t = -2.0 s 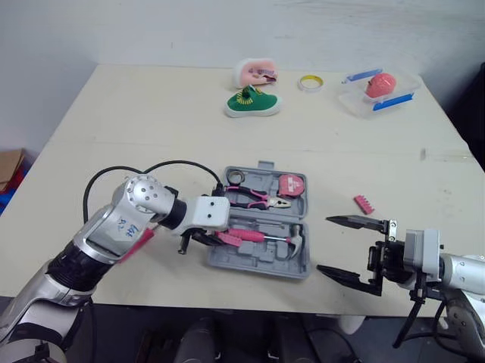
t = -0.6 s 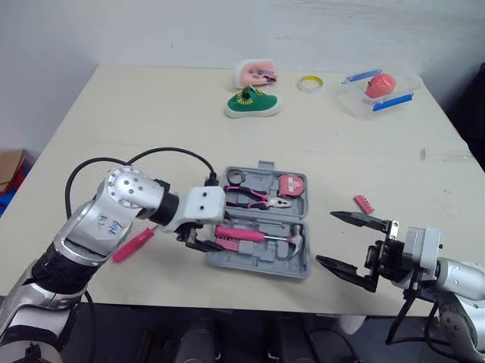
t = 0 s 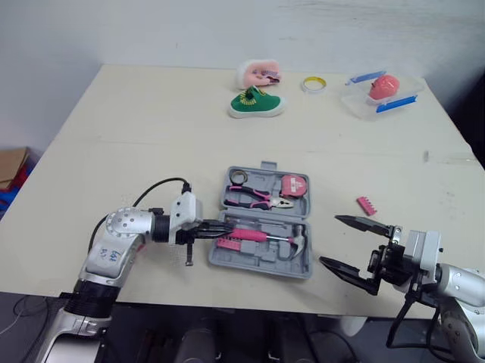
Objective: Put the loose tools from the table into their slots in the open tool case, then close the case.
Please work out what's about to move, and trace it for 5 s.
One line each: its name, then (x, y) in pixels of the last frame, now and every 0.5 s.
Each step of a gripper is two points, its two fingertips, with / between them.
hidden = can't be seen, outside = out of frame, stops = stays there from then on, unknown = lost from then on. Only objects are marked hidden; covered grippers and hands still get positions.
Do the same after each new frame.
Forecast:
pink bit holder: (366, 206) (365, 205) (363, 205) (362, 206) (365, 208) (361, 206) (358, 203) (356, 203) (354, 204) (352, 204) (342, 198)
left gripper: (233, 231)/(234, 225) (227, 241)/(229, 237) (208, 222)/(204, 211) (174, 208)/(162, 192) (111, 218)/(84, 198) (161, 223)/(143, 193) (211, 227)/(203, 188) (227, 232)/(221, 190) (234, 238)/(228, 195) (241, 243)/(236, 199) (236, 242)/(235, 197)
right gripper: (319, 259)/(334, 217) (318, 254)/(335, 213) (347, 244)/(370, 207) (385, 239)/(415, 206) (438, 249)/(474, 220) (399, 236)/(432, 214) (361, 223)/(391, 208) (351, 218)/(375, 206) (348, 214)/(365, 205) (345, 209)/(355, 203) (337, 205)/(345, 195)

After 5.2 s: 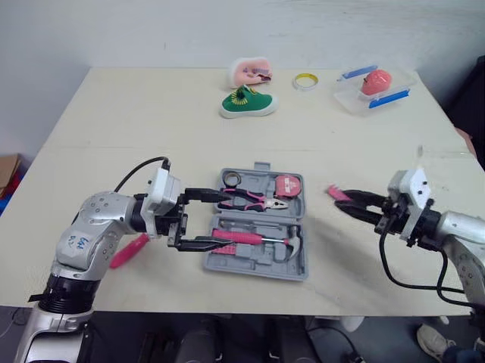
pink bit holder: (339, 195) (313, 213) (287, 231) (261, 250) stops
left gripper: (234, 241)/(234, 197) (234, 244)/(233, 200) (233, 247)/(231, 203) (233, 250)/(230, 206) (232, 250)/(228, 208) (232, 251)/(228, 209) (233, 252)/(228, 211) (230, 253)/(225, 211) (224, 253)/(218, 213) (189, 242)/(178, 209) (94, 250)/(67, 232)
right gripper: (334, 203)/(341, 192) (310, 220)/(315, 209) (287, 238)/(290, 226) (263, 256)/(264, 243) (261, 257)/(262, 243) (262, 263)/(260, 239) (264, 259)/(261, 234) (262, 244)/(262, 240) (260, 250)/(261, 246) (302, 228)/(303, 224) (419, 228)/(448, 197)

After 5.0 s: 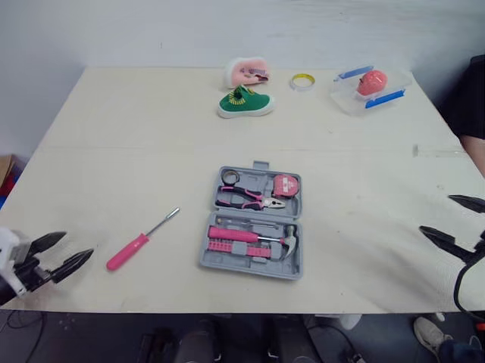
pink-handled screwdriver: (142, 239) (142, 239) (144, 238) (146, 235) (157, 217) (191, 231) (225, 244) (258, 258) stops
left gripper: (94, 250)/(67, 232) (82, 249)/(49, 234) (143, 246)/(120, 223) (151, 247)/(135, 231) (159, 226)/(151, 217) (188, 238)/(183, 229) (218, 251)/(216, 240) (247, 263)/(249, 252) (249, 263)/(256, 241) (251, 263)/(263, 230) (253, 262)/(261, 241)
right gripper: (419, 228)/(448, 197) (423, 236)/(454, 210) (349, 228)/(370, 188) (318, 252)/(327, 200) (318, 251)/(327, 203) (323, 258)/(332, 211) (327, 266)/(336, 219) (331, 273)/(341, 228) (329, 272)/(339, 226) stops

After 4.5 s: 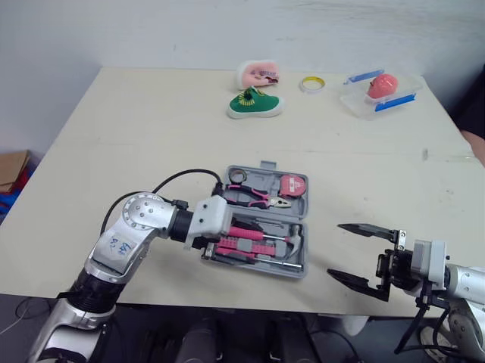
left gripper: (251, 263)/(263, 230) (253, 262)/(261, 241) (255, 260)/(259, 252) (246, 237)/(248, 232) (231, 213)/(231, 208) (217, 208)/(215, 205) (222, 209)/(221, 207) (215, 209)/(213, 206) (202, 207)/(201, 204) (209, 195)/(207, 191) (226, 181)/(223, 178)
right gripper: (327, 271)/(336, 225) (327, 271)/(337, 226) (327, 271)/(338, 227) (327, 248)/(338, 218) (323, 225)/(332, 212) (308, 223)/(309, 220) (297, 216)/(299, 213) (298, 212)/(300, 209) (310, 218)/(312, 215) (307, 203)/(308, 200) (295, 182)/(296, 178)

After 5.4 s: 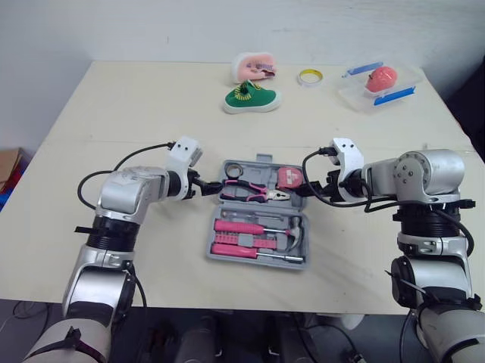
pink bit holder: (227, 239) (227, 238) (226, 235) (228, 227) (228, 224) (227, 226) hidden hidden hidden hidden hidden
pink bit holder: (265, 244) (264, 243) (263, 239) (265, 230) (265, 225) hidden hidden hidden hidden hidden hidden
pink-handled screwdriver: (258, 254) (257, 253) (255, 250) (258, 240) (259, 236) (257, 239) hidden hidden hidden hidden hidden
grey tool case: (261, 214) (260, 214) (258, 211) (261, 201) (261, 203) (261, 219) (266, 222) (267, 223) (267, 224) stops
left gripper: (225, 188)/(224, 183) (228, 188)/(227, 182) (227, 186)/(225, 180) (223, 180)/(220, 173) (215, 186)/(208, 175) (197, 203)/(180, 180) (170, 199)/(154, 182) (211, 185)/(205, 178) (230, 193)/(228, 190) (234, 215)/(233, 212) (233, 225)/(232, 222)
right gripper: (293, 191)/(294, 188) (293, 191)/(293, 187) (294, 191)/(295, 185) (299, 183)/(303, 178) (303, 190)/(310, 179) (317, 225)/(330, 191) (341, 255)/(358, 226) (308, 265)/(314, 255) (296, 257)/(297, 254) (297, 237)/(298, 234) (297, 228)/(299, 225)

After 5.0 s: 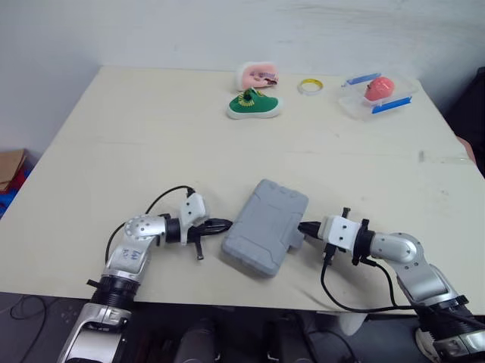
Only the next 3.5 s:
left gripper: (233, 225)/(232, 222) (270, 193)/(269, 189) (278, 205)/(277, 201) (286, 218)/(285, 214) (292, 228)/(291, 224) (290, 228)/(289, 224) stops
right gripper: (297, 228)/(299, 225) (342, 239)/(344, 235) (324, 240)/(326, 236) (307, 240)/(309, 237) (293, 241)/(294, 238) (290, 242)/(291, 239) (287, 244)/(288, 240) (285, 245)/(286, 241)

